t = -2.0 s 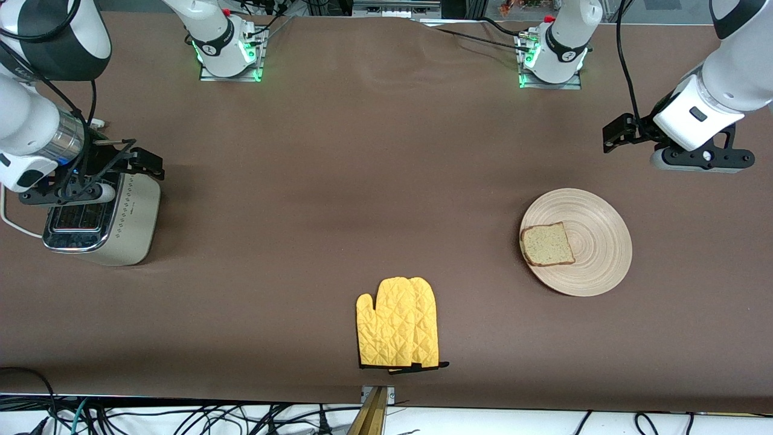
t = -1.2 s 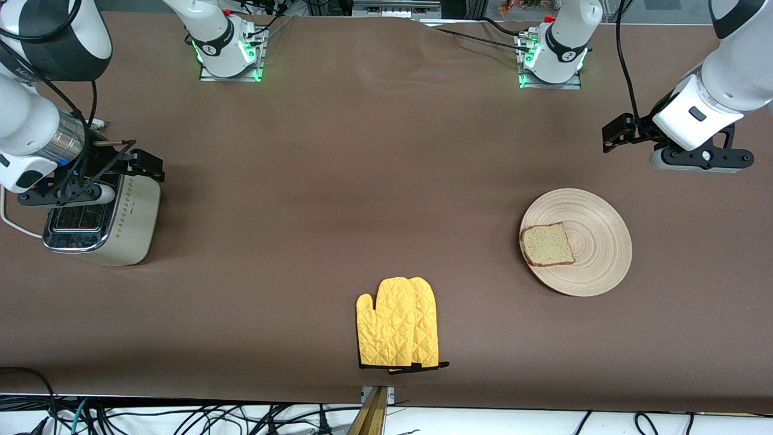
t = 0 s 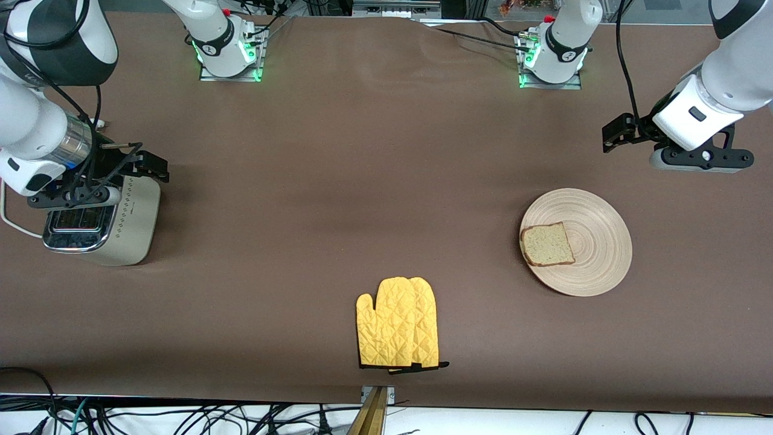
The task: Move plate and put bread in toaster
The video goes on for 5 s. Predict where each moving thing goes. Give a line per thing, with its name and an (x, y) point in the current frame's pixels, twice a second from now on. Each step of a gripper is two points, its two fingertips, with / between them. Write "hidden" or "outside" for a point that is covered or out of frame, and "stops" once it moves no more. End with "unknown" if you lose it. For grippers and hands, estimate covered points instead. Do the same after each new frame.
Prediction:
round wooden plate: (576, 242) (576, 242) (576, 242) (576, 242) (576, 242) (576, 242) (575, 242) (570, 242) (541, 241) (470, 232) (411, 231)
slice of bread: (547, 244) (547, 244) (547, 244) (547, 244) (547, 244) (547, 244) (546, 244) (542, 244) (511, 245) (436, 233) (380, 232)
robot's left gripper: (606, 148)/(653, 150) (606, 148)/(653, 150) (618, 151)/(664, 154) (656, 182)/(690, 189) (661, 203)/(678, 211) (630, 225)/(639, 235) (613, 232)/(616, 236) (610, 232)/(611, 232) (583, 230)/(583, 231) (511, 227)/(511, 227) (451, 225)/(452, 226)
robot's right gripper: (123, 183)/(166, 179) (126, 180)/(170, 175) (129, 172)/(173, 167) (129, 163)/(173, 158) (131, 167)/(174, 162) (136, 174)/(178, 169) stops

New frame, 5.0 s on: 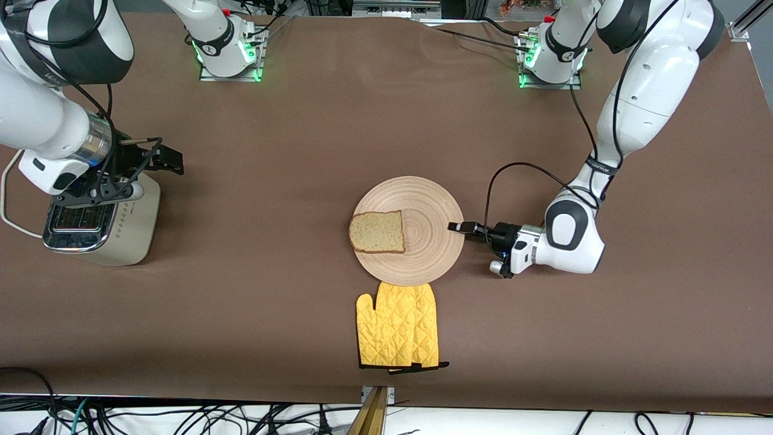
slice of bread: (377, 232) (376, 226) (376, 226) (376, 226) (376, 226) (376, 226) (376, 226) (376, 226) (375, 226) (358, 227) (284, 224)
robot's left gripper: (450, 225)/(451, 226) (446, 215)/(449, 218) (483, 210)/(495, 219) (531, 194)/(561, 209) (582, 179)/(624, 194) (617, 161)/(664, 166) stops
robot's right gripper: (138, 177)/(180, 171) (137, 177)/(179, 172) (180, 190)/(220, 185) (282, 210)/(317, 208) (320, 219)/(351, 220) (328, 225)/(357, 225) (340, 224)/(361, 225) (345, 225)/(357, 225) (351, 225)/(352, 225) (341, 225)/(342, 225) (263, 223)/(265, 223)

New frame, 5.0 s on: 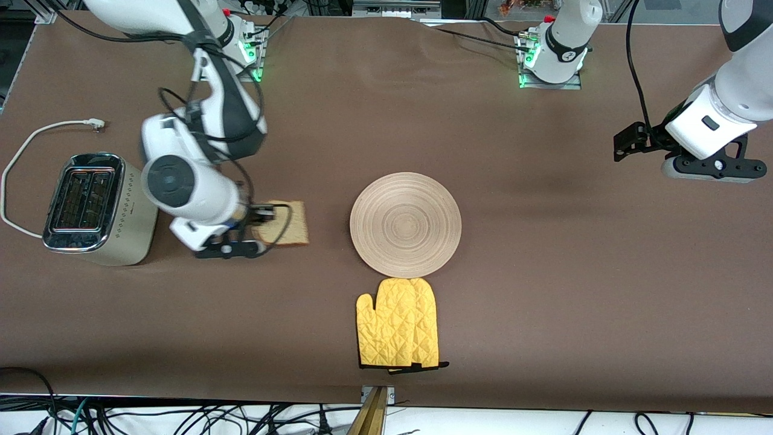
slice of bread: (280, 224) (161, 208) (81, 190) (60, 188) (59, 197) (67, 200) (74, 201) (79, 202) (84, 203) stops
robot's right gripper: (258, 223)/(259, 223) (128, 211)/(130, 211) (45, 188)/(47, 188) (1, 187)/(4, 187) (9, 199)/(12, 199) (21, 201)/(24, 201) (28, 200)/(31, 200) (40, 200)/(42, 201) (48, 209)/(50, 210) stops

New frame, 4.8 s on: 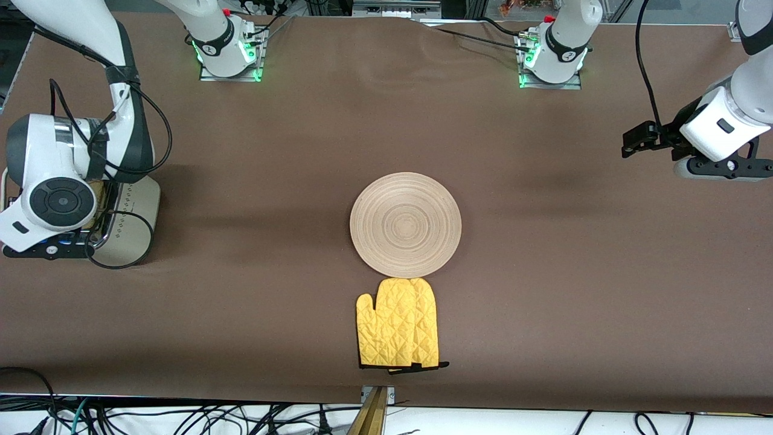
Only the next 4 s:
robot's right gripper: (52, 209)/(54, 210) (54, 212)/(56, 212) (63, 206)/(65, 206) (65, 198)/(83, 201) (64, 192)/(113, 201) (136, 174)/(181, 175) (144, 168)/(188, 162) stops

